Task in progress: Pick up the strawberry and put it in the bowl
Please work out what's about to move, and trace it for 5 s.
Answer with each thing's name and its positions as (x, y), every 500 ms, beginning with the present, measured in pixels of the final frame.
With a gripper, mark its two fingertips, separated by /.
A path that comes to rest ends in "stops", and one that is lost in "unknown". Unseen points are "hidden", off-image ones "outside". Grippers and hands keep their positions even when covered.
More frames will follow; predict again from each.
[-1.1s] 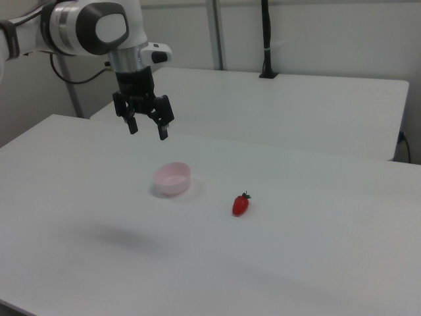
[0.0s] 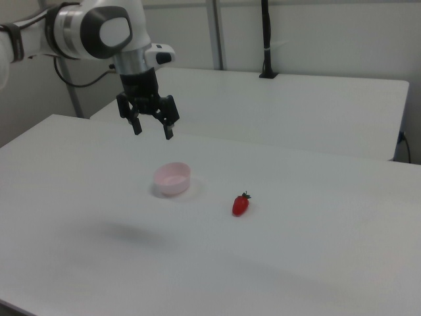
red strawberry: (241, 205) (241, 205) (241, 205) (240, 204) (240, 203) (237, 199) (199, 174) (178, 168) (175, 175) (178, 180) (178, 180)
gripper: (169, 138)/(141, 134) (197, 151)/(168, 148) (232, 179)/(204, 176) (247, 195)/(221, 192) (251, 205)/(229, 201) (247, 202)/(235, 200) (208, 175)/(197, 172) (187, 168)/(176, 165) (181, 178)/(171, 175) (183, 168)/(162, 163) (164, 146)/(141, 142)

